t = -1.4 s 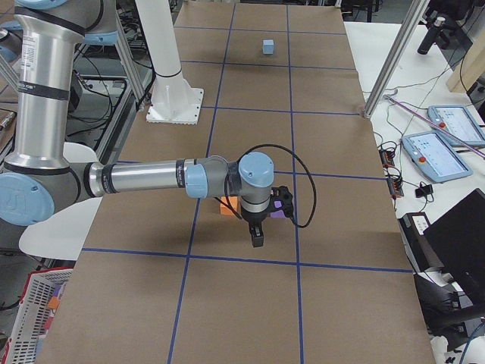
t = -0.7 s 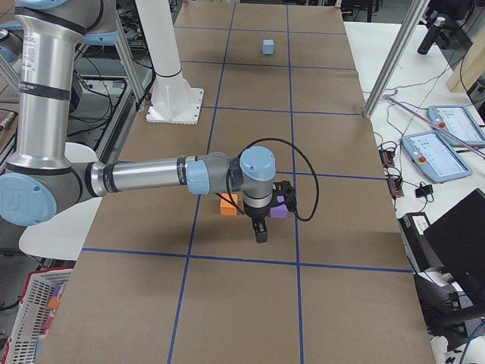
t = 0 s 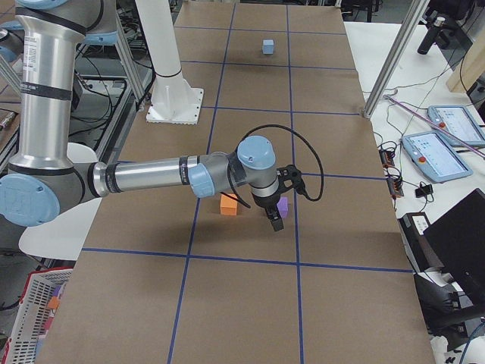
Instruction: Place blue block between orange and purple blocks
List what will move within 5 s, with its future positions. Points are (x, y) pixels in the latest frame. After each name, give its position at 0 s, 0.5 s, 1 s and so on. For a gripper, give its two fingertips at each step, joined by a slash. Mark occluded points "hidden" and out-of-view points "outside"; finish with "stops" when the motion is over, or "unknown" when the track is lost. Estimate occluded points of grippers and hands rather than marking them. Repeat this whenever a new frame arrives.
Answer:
robot's left gripper: outside (282, 5)/(279, 10) (276, 25)/(276, 32) (272, 39)/(272, 47) (270, 41)/(269, 49) (269, 41)/(268, 49) (269, 39)/(268, 47) (270, 39)/(269, 48) (269, 41)/(268, 50) (268, 44)/(267, 52) (268, 46)/(267, 51)

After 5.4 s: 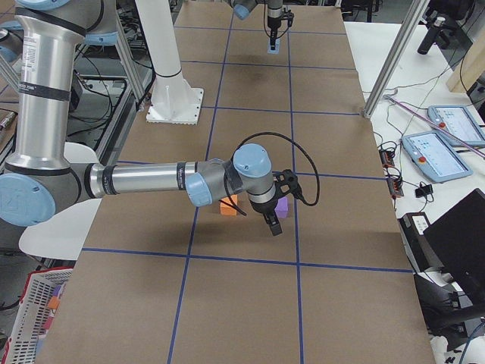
light blue block: (274, 46) (269, 66) (265, 87) (261, 105) (261, 105) hidden hidden (261, 105) stops
robot's left gripper: (274, 46)/(272, 51) (274, 64)/(273, 70) (267, 91)/(266, 98) (262, 101)/(261, 109) (265, 94)/(263, 105) (284, 56)/(280, 66) (299, 17)/(293, 27) (293, 2)/(289, 12) outside/(276, 1) outside/(263, 0) outside/(262, 1)
robot's right gripper: (265, 208)/(276, 231) (266, 208)/(276, 231) (266, 208)/(276, 231) (266, 208)/(276, 231) (266, 207)/(277, 230) (277, 173)/(283, 195) (281, 118)/(282, 137) (272, 87)/(272, 102) (267, 84)/(266, 97) (263, 90)/(262, 101) (262, 97)/(261, 108)

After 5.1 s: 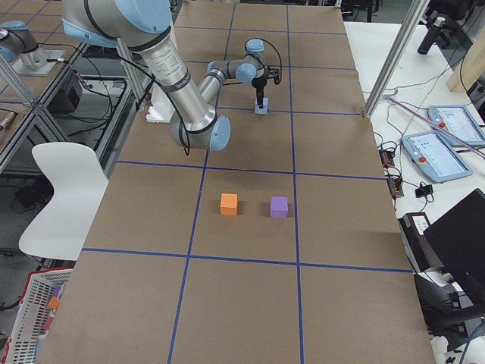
light blue block: (261, 105) (261, 105) (263, 109) (271, 127) (280, 144) (271, 168) (262, 192) (256, 205) stops
robot's right gripper: (262, 97)/(261, 108) (261, 100)/(260, 111) (263, 102)/(263, 109) (275, 111)/(275, 119) (278, 140)/(280, 149) (263, 173)/(265, 183) (256, 194)/(258, 204) (256, 200)/(257, 211) (255, 199)/(256, 209) (255, 197)/(256, 208) (257, 188)/(258, 207)

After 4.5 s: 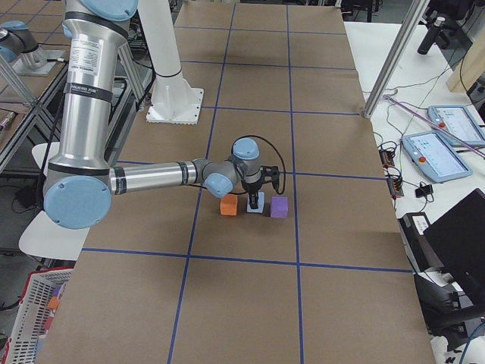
robot's right gripper: (256, 196)/(256, 208) (257, 188)/(258, 206) (267, 186)/(270, 207) (270, 211)/(277, 235) (246, 238)/(249, 266) (245, 240)/(248, 267) (244, 236)/(248, 263) (243, 233)/(248, 258) stops

